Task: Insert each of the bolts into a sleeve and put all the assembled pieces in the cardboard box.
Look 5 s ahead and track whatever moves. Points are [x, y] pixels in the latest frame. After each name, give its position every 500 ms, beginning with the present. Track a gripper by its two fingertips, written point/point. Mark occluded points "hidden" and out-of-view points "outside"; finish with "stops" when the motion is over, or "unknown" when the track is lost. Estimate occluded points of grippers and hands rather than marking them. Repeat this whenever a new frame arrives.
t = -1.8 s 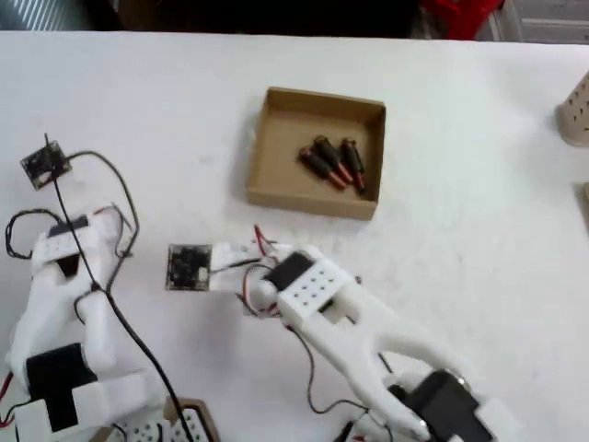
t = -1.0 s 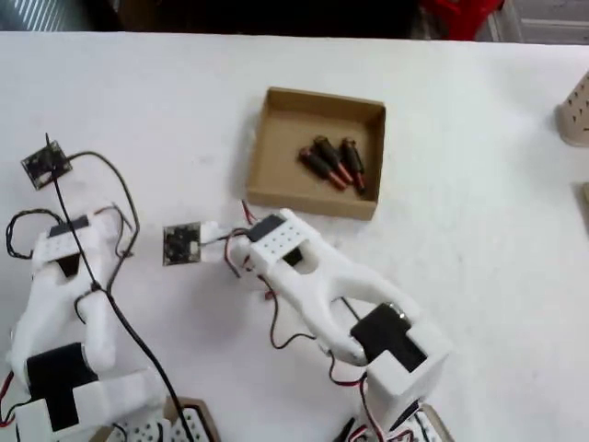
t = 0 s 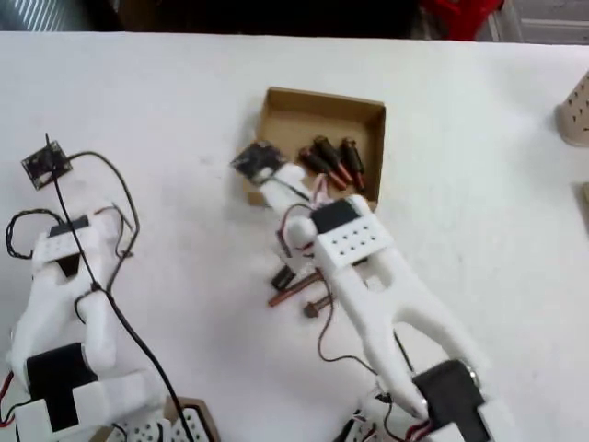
rusty bolt: [299, 286] [299, 286] [299, 286] hidden hidden hidden hidden [276, 259] stops
left gripper: [108, 238]/[117, 231] [146, 242]/[157, 240] [223, 260]/[235, 266] [263, 269]/[276, 280] [274, 270]/[288, 284] [284, 271]/[300, 288] [282, 265]/[298, 280] [272, 253]/[288, 263] [267, 249]/[294, 257] stops
right gripper: [318, 248]/[306, 260] [400, 262]/[384, 267] [426, 270]/[408, 270] [433, 273]/[415, 272] stops

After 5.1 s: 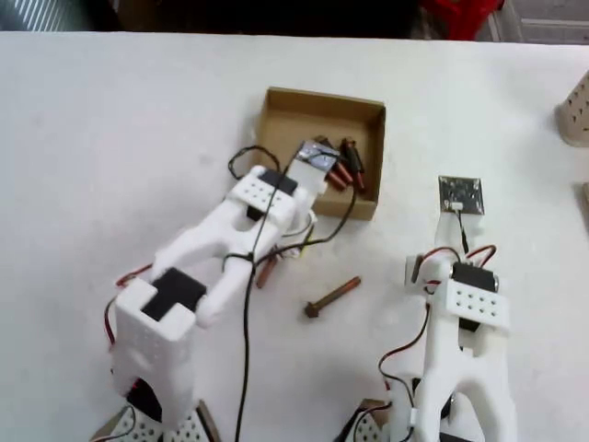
black sleeve: hidden hidden hidden [342, 262] [290, 248] [246, 238] [223, 245] [211, 245] [202, 250] [198, 249] [196, 248]
rusty bolt: [274, 259] [253, 246] hidden hidden hidden hidden hidden hidden hidden hidden [122, 199]
left gripper: [269, 249]/[297, 259] [248, 239]/[260, 244] [195, 227]/[207, 228] [169, 224]/[181, 225] [142, 234]/[154, 233] [136, 236]/[148, 234] [134, 234]/[146, 232] [134, 233]/[146, 231] [134, 233]/[146, 231] [120, 204]/[132, 200] [112, 197]/[127, 190]
right gripper: [433, 273]/[416, 272] [428, 274]/[410, 273] [399, 278]/[382, 280] [359, 261]/[341, 268] [298, 244]/[279, 253] [253, 230]/[235, 242] [227, 235]/[212, 249] [214, 233]/[198, 248] [206, 239]/[190, 254] [202, 239]/[186, 251] [200, 237]/[184, 250]

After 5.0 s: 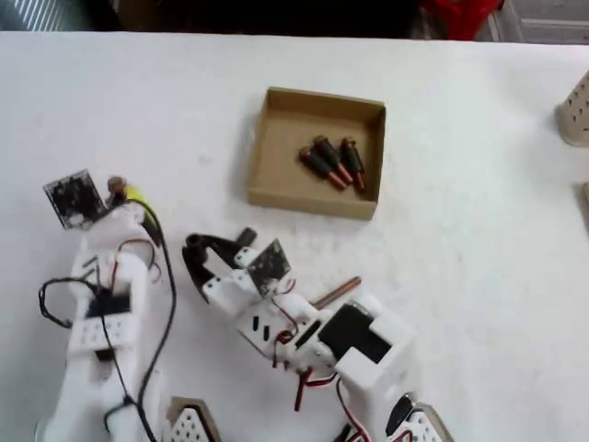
rusty bolt: [122, 199] [145, 196] [167, 193] [180, 193] [180, 196] [182, 200] [184, 206] [186, 211] [190, 224] [196, 240] [202, 249]
left gripper: [112, 197]/[127, 190] [135, 194]/[150, 188] [158, 190]/[173, 185] [172, 189]/[187, 185] [171, 192]/[186, 188] [172, 197]/[187, 193] [174, 202]/[189, 199] [177, 207]/[192, 204] [182, 220]/[196, 217] [186, 233]/[212, 233] [188, 239]/[242, 241]

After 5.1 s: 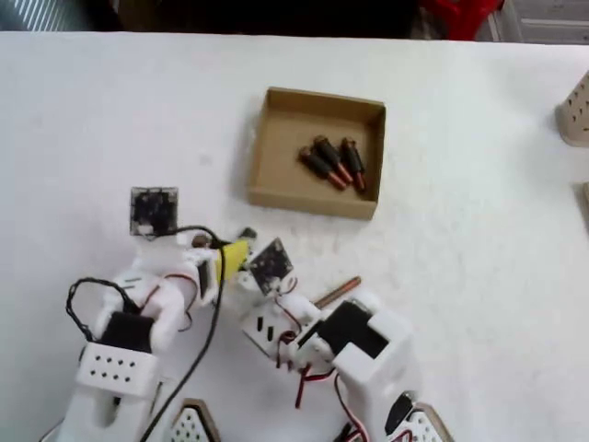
black sleeve: hidden hidden [203, 251] [225, 238] [288, 199] [336, 157] hidden hidden hidden [365, 151] [366, 151]
rusty bolt: [203, 251] hidden [203, 248] [224, 233] [288, 194] [336, 154] hidden hidden hidden [365, 158] [366, 158]
left gripper: [189, 240]/[248, 242] [167, 216]/[229, 201] [127, 205]/[141, 199] [144, 245]/[154, 242] [155, 251]/[164, 250] stops
right gripper: [208, 239]/[191, 252] [208, 239]/[191, 251] [209, 239]/[191, 250] [230, 224]/[211, 233] [296, 191]/[275, 196] [349, 147]/[329, 152] [364, 137]/[346, 143] [371, 148]/[354, 155] [375, 153]/[354, 162] [397, 138]/[377, 147] [411, 131]/[392, 140]

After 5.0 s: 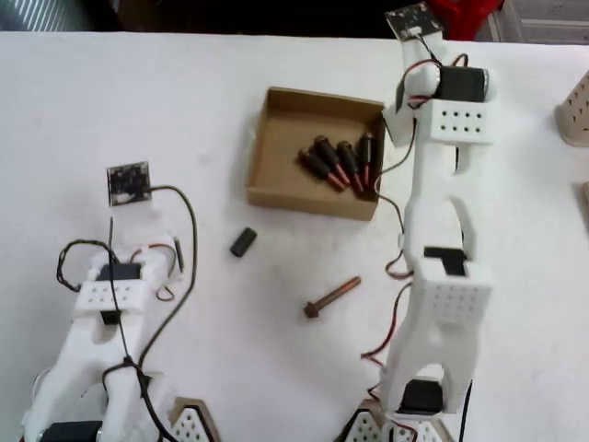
rusty bolt: [332, 296] [332, 296] [332, 296] [332, 296] [328, 295] [319, 291] [309, 286] [281, 259] [272, 270] stops
right gripper: [411, 131]/[392, 140] [372, 201]/[352, 207] [355, 234]/[342, 247] [339, 267]/[332, 287] [326, 285]/[323, 308] [319, 282]/[313, 298] [313, 279]/[303, 289] [286, 256]/[274, 262] [278, 255]/[257, 262] [268, 249]/[248, 256] [257, 243]/[240, 250]

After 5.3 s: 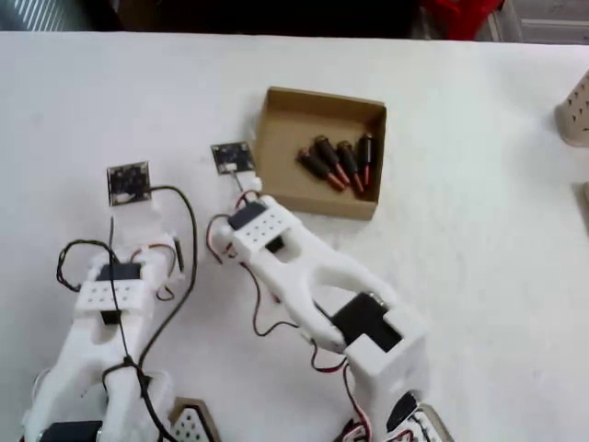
rusty bolt: [271, 271] [271, 271] [271, 271] [271, 271] [271, 271] [271, 271] [265, 272] [246, 266] [201, 245] [178, 237] [164, 232]
left gripper: [156, 251]/[166, 250] [156, 251]/[166, 250] [170, 255]/[180, 255] [230, 271]/[246, 272] [253, 269]/[286, 271] [255, 264]/[282, 265] [258, 260]/[271, 260] [240, 254]/[252, 254] [192, 235]/[204, 231] [168, 229]/[179, 224] [153, 226]/[164, 219]
right gripper: [251, 239]/[235, 246] [263, 241]/[246, 247] [304, 244]/[286, 250] [360, 250]/[343, 253] [377, 240]/[360, 242] [377, 240]/[360, 242] [377, 240]/[360, 242] [364, 245]/[347, 248] [328, 252]/[310, 257] [278, 227]/[260, 236] [248, 213]/[230, 224]

